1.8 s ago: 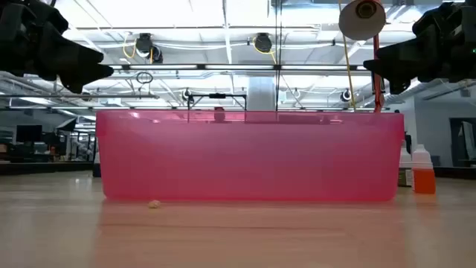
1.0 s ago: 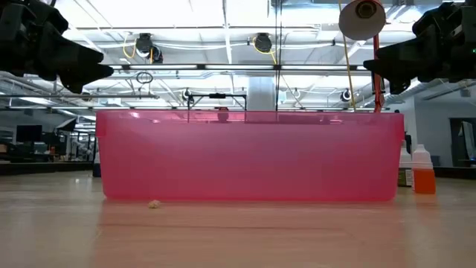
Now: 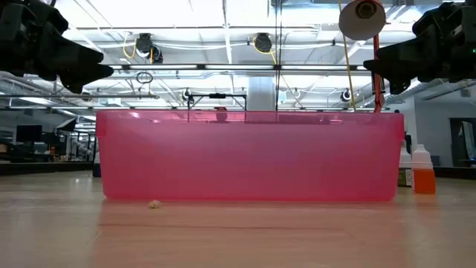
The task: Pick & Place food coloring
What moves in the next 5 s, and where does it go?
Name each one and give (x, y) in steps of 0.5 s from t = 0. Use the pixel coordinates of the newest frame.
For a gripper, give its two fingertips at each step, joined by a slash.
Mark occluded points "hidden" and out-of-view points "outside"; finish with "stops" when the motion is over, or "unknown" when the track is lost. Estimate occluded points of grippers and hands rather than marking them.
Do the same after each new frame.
robot's right gripper: (376, 47)/(367, 56) (376, 47)/(367, 56) (376, 47)/(367, 56) (376, 47)/(367, 56) (376, 47)/(367, 56) (376, 45)/(368, 57) (375, 40)/(368, 56) outside/(352, 1) (399, 42)/(387, 63) (412, 100)/(398, 109) (420, 131)/(406, 133)

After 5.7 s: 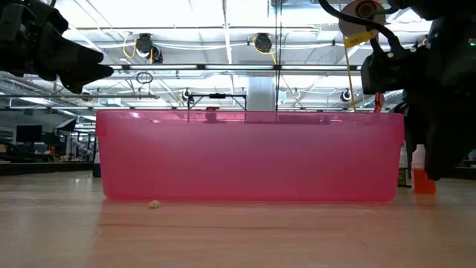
orange food coloring bottle: (423, 170) (425, 170) (424, 166) (384, 96) (299, 29) (249, 55) hidden hidden hidden hidden hidden
robot's right gripper: (429, 170)/(414, 170) (426, 175)/(412, 175) (419, 173)/(414, 173) (383, 102)/(378, 104) (278, 13)/(277, 17) (243, 139)/(241, 139) (221, 176)/(220, 174) (229, 142)/(226, 141) (338, 64)/(336, 68) (414, 120)/(415, 122) (410, 150)/(411, 152)

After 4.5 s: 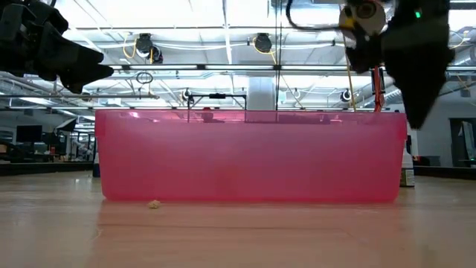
dark green food coloring bottle: (404, 165) (404, 165) (404, 165) (404, 165) (404, 165) (404, 160) (362, 132) (308, 97) (267, 100) hidden hidden
robot's right gripper: (414, 120)/(415, 122) (410, 150)/(411, 152) (388, 151)/(389, 152) (397, 173)/(396, 171) (400, 176)/(399, 174) (401, 174)/(399, 173) (327, 71)/(326, 75) outside (274, 123)/(272, 121) (287, 183)/(284, 180) (287, 176)/(281, 169)

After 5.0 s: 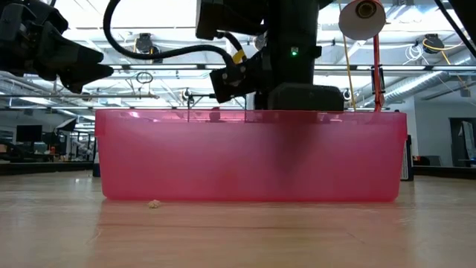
robot's right gripper: (287, 176)/(281, 169) (288, 101)/(284, 102) (341, 63)/(339, 64) (372, 109)/(373, 107) (362, 146)/(364, 144) (360, 165)/(362, 162) (363, 167)/(364, 165) (363, 167)/(364, 165) (347, 139)/(347, 139) (295, 21)/(295, 25) (305, 100)/(302, 101)

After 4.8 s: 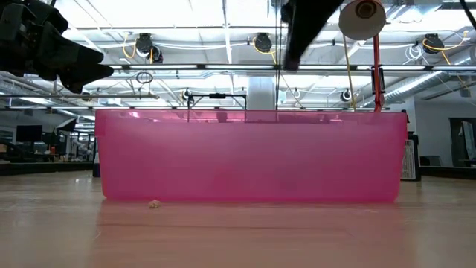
small dark food coloring bottle: (294, 43) (308, 89) (321, 135) (332, 171) stops
tall bottle with black nozzle: (406, 149) (406, 149) (406, 149) (406, 149) (406, 149) (406, 149) (406, 149) (406, 149) (406, 149) (392, 127) (353, 80)
robot's right gripper: (294, 59)/(292, 62) (316, 136)/(313, 136) (332, 178)/(328, 176) (332, 156)/(322, 157) (328, 51)/(326, 62) (340, 38)/(341, 43) (405, 87)/(408, 82) (399, 126)/(402, 121) (400, 150)/(403, 145) (389, 141)/(390, 140) outside/(315, 13)

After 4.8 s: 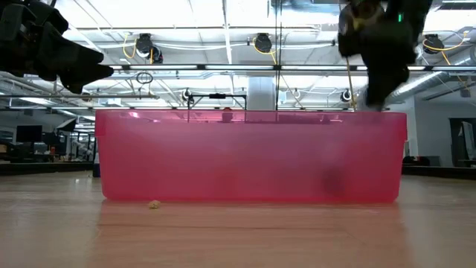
tall bottle with black nozzle: (371, 97) (332, 62) (299, 36) (305, 75) (311, 113) (315, 138) stops
robot's right gripper: (363, 95)/(364, 99) outside (306, 58)/(301, 62) (328, 123)/(321, 123) (324, 134)/(317, 133) (337, 125)/(325, 124) (311, 58)/(313, 64) (309, 82)/(317, 86) (328, 120)/(332, 120) (324, 144)/(329, 144) (319, 147)/(323, 147)

